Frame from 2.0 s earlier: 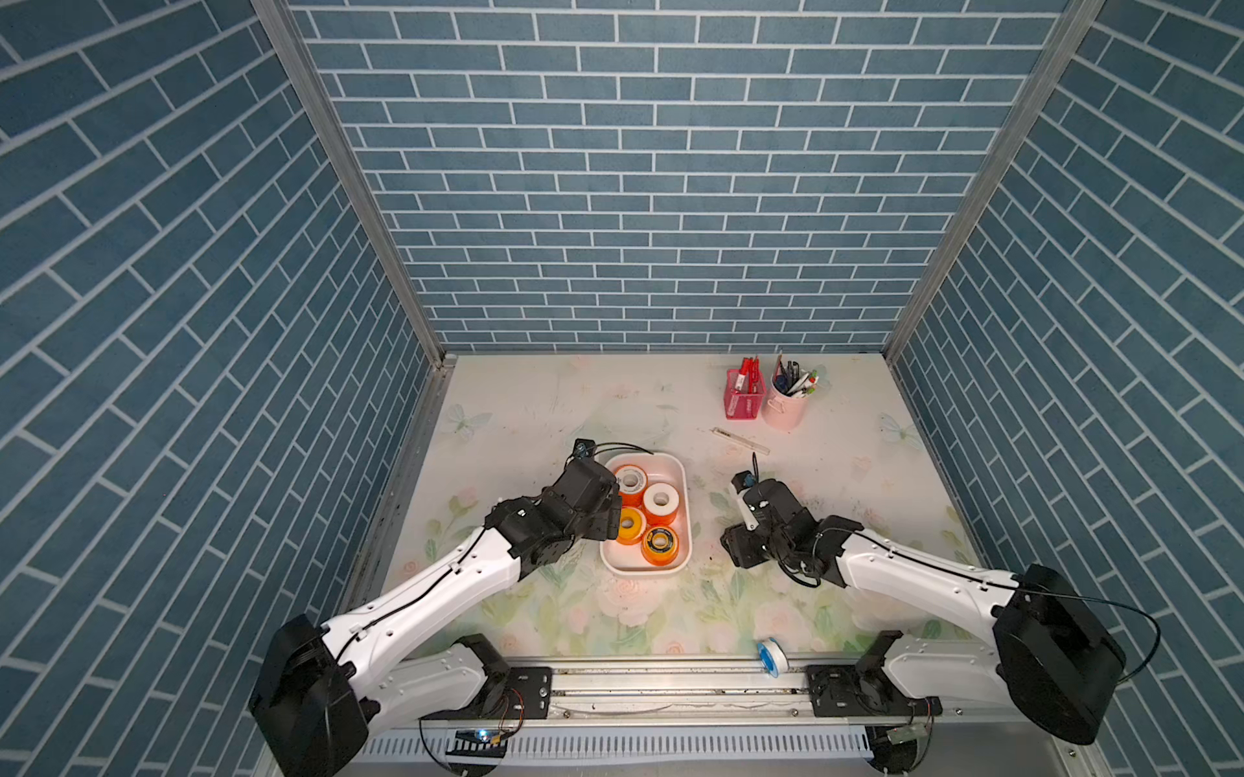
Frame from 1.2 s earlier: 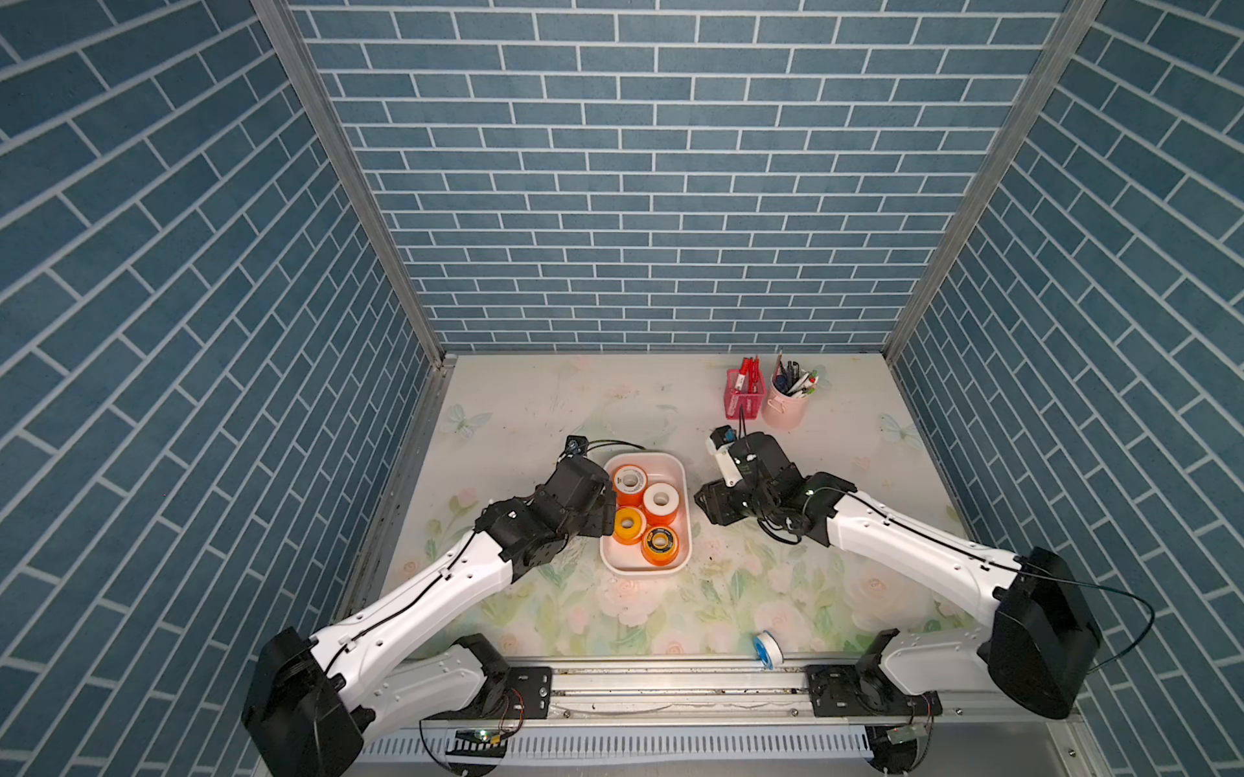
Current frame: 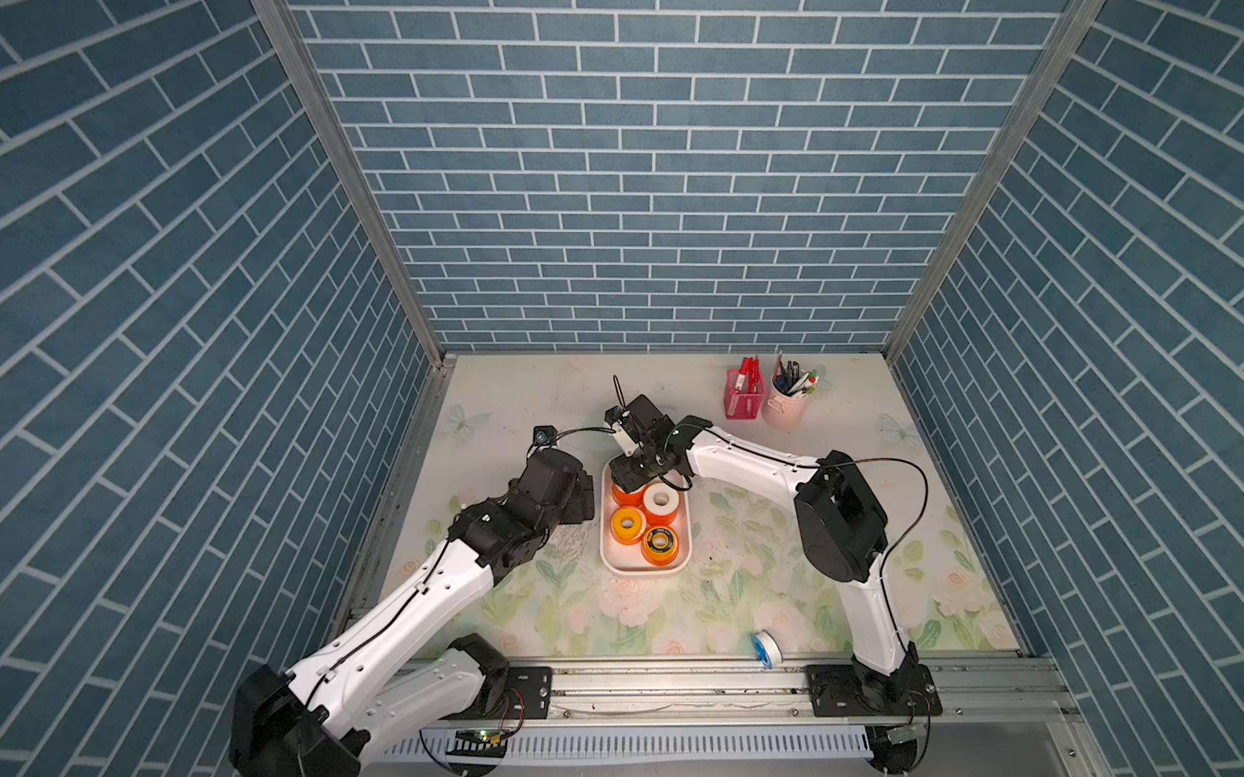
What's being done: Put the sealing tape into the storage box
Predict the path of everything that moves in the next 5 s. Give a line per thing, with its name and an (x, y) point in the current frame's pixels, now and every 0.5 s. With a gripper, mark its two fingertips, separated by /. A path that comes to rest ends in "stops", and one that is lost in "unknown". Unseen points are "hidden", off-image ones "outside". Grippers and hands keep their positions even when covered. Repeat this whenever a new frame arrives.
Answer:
robot's left gripper: (542, 487)/(587, 485) (542, 487)/(587, 486) (543, 487)/(588, 486) (582, 490)/(625, 494) (727, 557)/(774, 585) (742, 604)/(789, 635) (742, 621)/(788, 651) (737, 629)/(775, 653) (733, 629)/(773, 655) (735, 636)/(769, 660) (730, 602)/(760, 621)
robot's right gripper: (613, 479)/(634, 466) (613, 482)/(636, 466) (614, 473)/(641, 455) (716, 450)/(747, 442) (770, 483)/(804, 486) stops

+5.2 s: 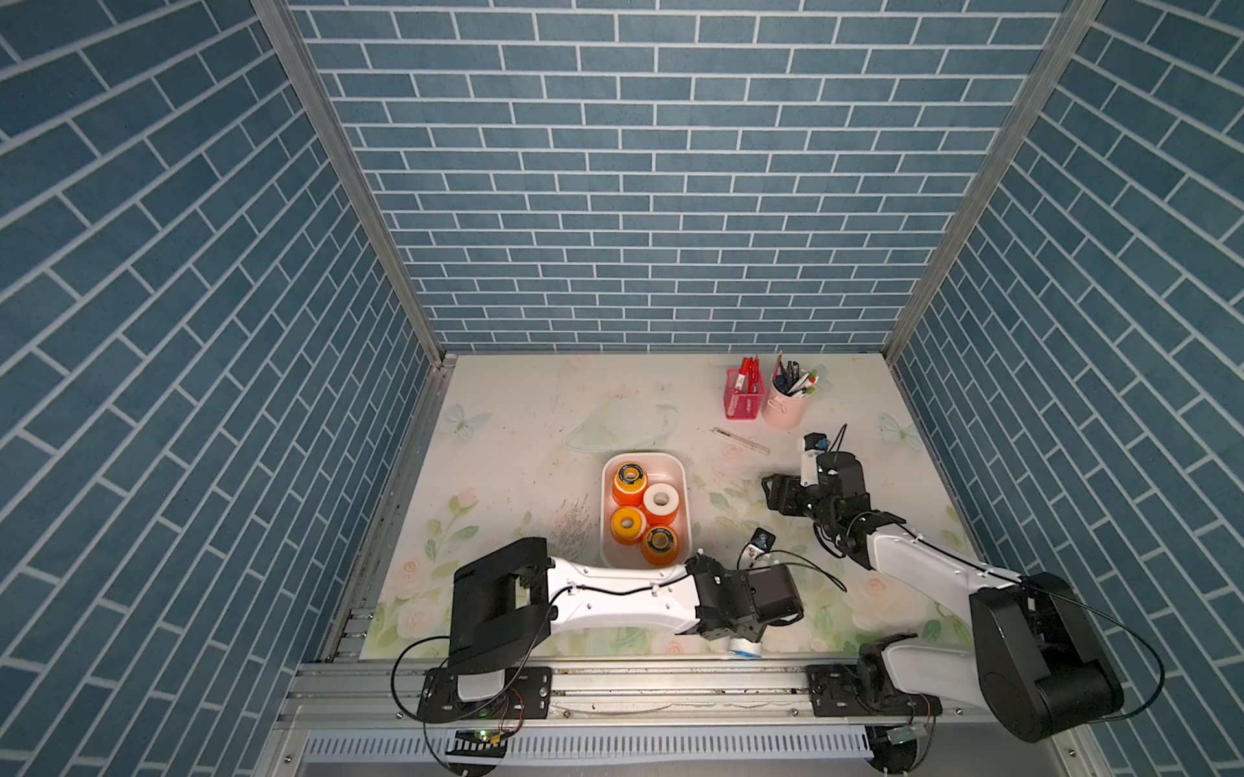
blue and white tape roll: (744, 647) hidden hidden hidden hidden hidden hidden (671, 493) hidden (663, 495) (663, 495)
robot's left gripper: (726, 588)/(760, 609) (735, 605)/(773, 650) (735, 612)/(759, 660) (737, 624)/(750, 648) (741, 612)/(749, 626) (693, 482)/(706, 487) (676, 479)/(688, 482) (669, 482)/(680, 484) (660, 485)/(681, 488) (647, 483)/(676, 487) (597, 458)/(639, 459)

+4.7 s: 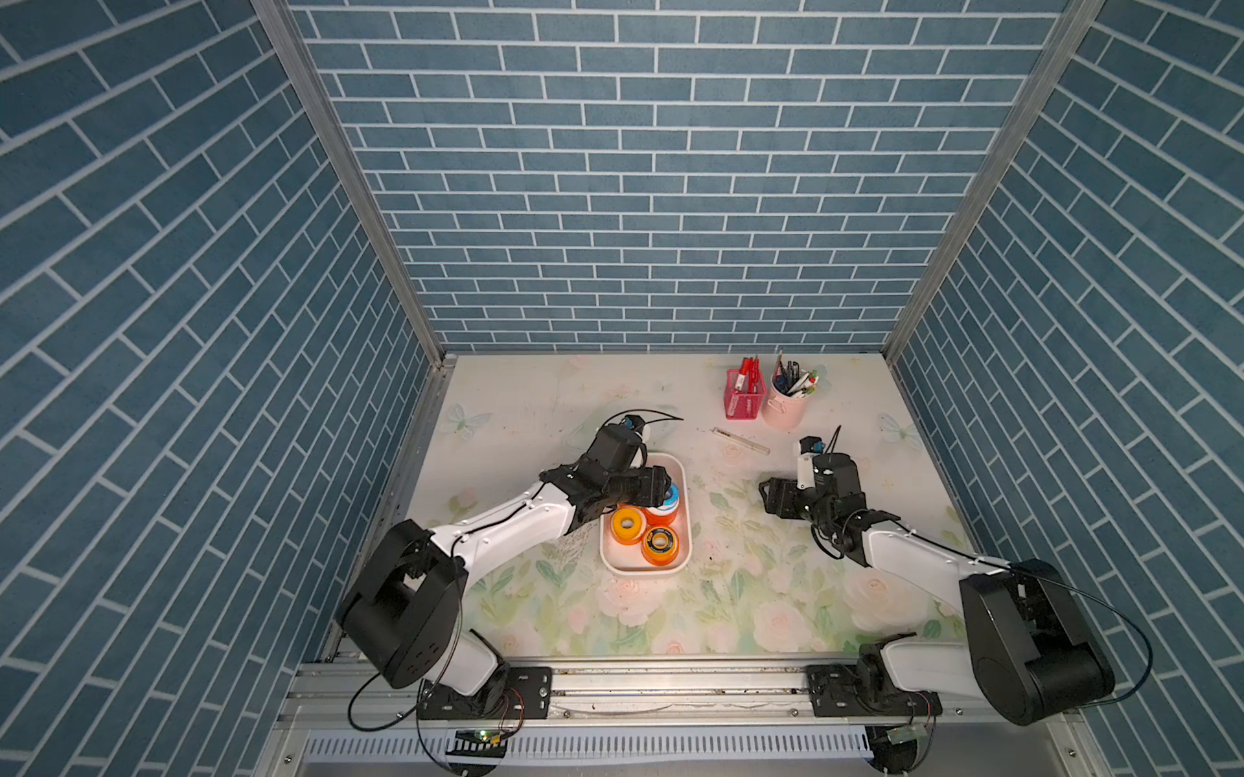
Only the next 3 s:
robot's left gripper: (640, 477)/(670, 481) (546, 457)/(593, 449) (468, 485)/(515, 466) (463, 473)/(506, 460) (487, 453)/(526, 452) stops
robot's right gripper: (761, 486)/(792, 489) (772, 472)/(808, 475) (812, 476)/(865, 480) (817, 477)/(871, 480) (825, 469)/(878, 472) (824, 450)/(875, 452) (823, 451)/(874, 453)

